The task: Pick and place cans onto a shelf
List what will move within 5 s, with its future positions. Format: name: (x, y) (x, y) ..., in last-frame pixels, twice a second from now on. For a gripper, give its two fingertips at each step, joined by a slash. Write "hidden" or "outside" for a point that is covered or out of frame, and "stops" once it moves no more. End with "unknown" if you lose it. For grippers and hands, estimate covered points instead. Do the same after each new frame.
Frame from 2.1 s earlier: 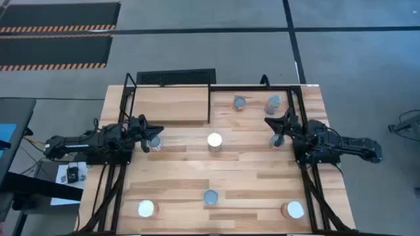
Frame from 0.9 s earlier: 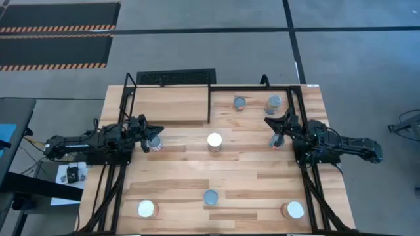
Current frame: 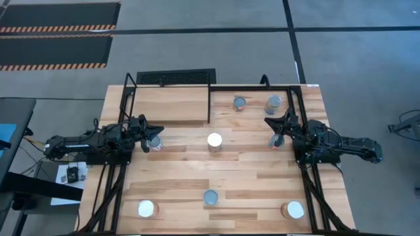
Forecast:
small orange-labelled can: (240, 104) (240, 104) (240, 104) (240, 104) (240, 104) (240, 104) (240, 104) (240, 104) hidden (233, 97) (202, 92)
robot's left gripper: (164, 128)/(164, 128) (164, 128)/(164, 128) (164, 128)/(164, 128) (163, 125)/(163, 125) (160, 117)/(160, 117) (159, 116)/(159, 116) stops
robot's right gripper: (264, 120)/(265, 118) (264, 120)/(265, 118) (274, 110)/(274, 109) (287, 99)/(287, 99) (267, 96)/(267, 96) (240, 103)/(240, 103) (238, 107)/(239, 104) (236, 110)/(239, 104) (239, 106)/(239, 106) (236, 99)/(236, 99) (204, 91)/(204, 91)

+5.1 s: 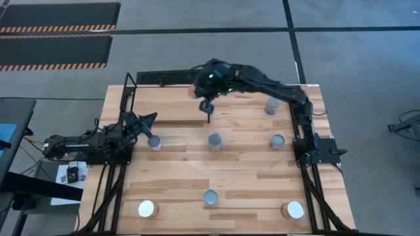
small orange-labelled can: (196, 90) hidden hidden hidden hidden hidden hidden (192, 111) stops
robot's left gripper: (157, 114)/(157, 114) (158, 115)/(158, 115) (160, 116)/(160, 116) (160, 116)/(160, 116) (160, 116)/(160, 116) (160, 116)/(160, 116) (160, 116)/(160, 116) (162, 119)/(162, 119) (162, 119)/(162, 119) (163, 120)/(163, 120) (158, 139)/(158, 139)
robot's right gripper: (198, 95)/(198, 95) (191, 112)/(191, 112) (193, 114)/(193, 114) (193, 115)/(193, 114) (193, 116)/(193, 114) (192, 114)/(192, 111) (190, 113)/(191, 108) (192, 97)/(192, 97) (192, 86)/(192, 86) (222, 90)/(222, 90) (238, 90)/(238, 90)

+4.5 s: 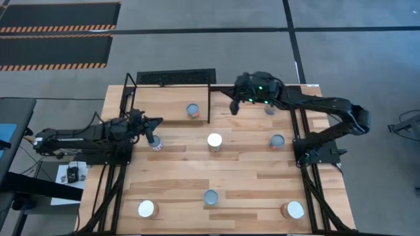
red and white can: (156, 143) hidden hidden hidden (169, 137) (173, 124) (178, 113) stops
robot's left gripper: (163, 120)/(163, 120) (158, 139)/(158, 139) (157, 143)/(161, 147) (159, 144)/(161, 146) (169, 137)/(169, 137) (177, 113)/(177, 113) (181, 113)/(181, 113) (178, 114)/(178, 115) (182, 108)/(183, 111) (192, 120)/(192, 120) (194, 120)/(194, 120)
robot's right gripper: (222, 90)/(222, 90) (238, 90)/(238, 90) (237, 92)/(237, 92) stops

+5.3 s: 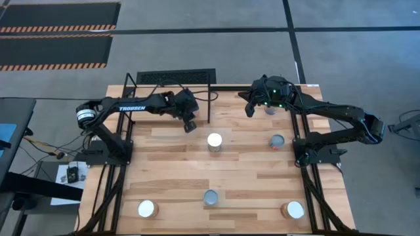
robot's left gripper: (194, 116)/(194, 116) (195, 112)/(195, 112) (179, 123)/(179, 123) (174, 117)/(174, 117) (173, 117)/(173, 117) (175, 119)/(175, 119) (178, 122)/(178, 122) (169, 120)/(169, 120) stops
robot's right gripper: (238, 94)/(238, 94) (238, 94)/(238, 94) (238, 94)/(238, 94) (238, 93)/(238, 93) (238, 93)/(238, 93) (238, 94)/(238, 94) (237, 104)/(237, 104) (257, 110)/(260, 108) (266, 105)/(275, 103) (269, 107)/(273, 105) (266, 109)/(266, 109)

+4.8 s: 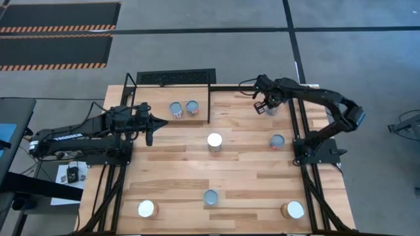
tall blue and yellow can: (273, 106) hidden hidden hidden (195, 161) stops
robot's left gripper: (168, 122)/(168, 122) (168, 122)/(168, 122) (168, 124)/(168, 124) (168, 124)/(168, 124) (168, 126)/(168, 126) (167, 126)/(167, 126) (168, 129)/(168, 129) (169, 129)/(169, 129) (179, 130)/(179, 130) (186, 138)/(186, 138) (190, 160)/(189, 164)
robot's right gripper: (269, 106)/(269, 106) (254, 121)/(254, 121) (234, 162)/(234, 162) (201, 167)/(201, 166) (195, 169)/(195, 164) (197, 160)/(197, 153) (208, 139)/(208, 138) (217, 131)/(217, 131) (235, 120)/(235, 120) (246, 114)/(247, 113) (246, 114)/(246, 114)

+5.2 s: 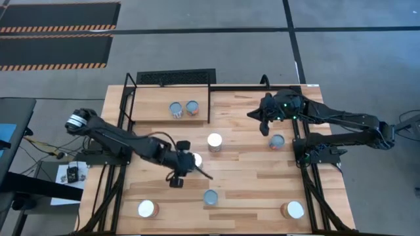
tall blue and yellow can: (194, 162) (194, 161) (192, 157) (191, 156) (191, 154) (190, 153) hidden (157, 116) (157, 110) stops
robot's left gripper: (193, 165)/(192, 170) (196, 166)/(197, 171) (195, 161)/(196, 164) (191, 157)/(192, 162) (193, 157)/(193, 162) (190, 153)/(190, 153) (161, 130)/(161, 130) (160, 110)/(160, 110) stops

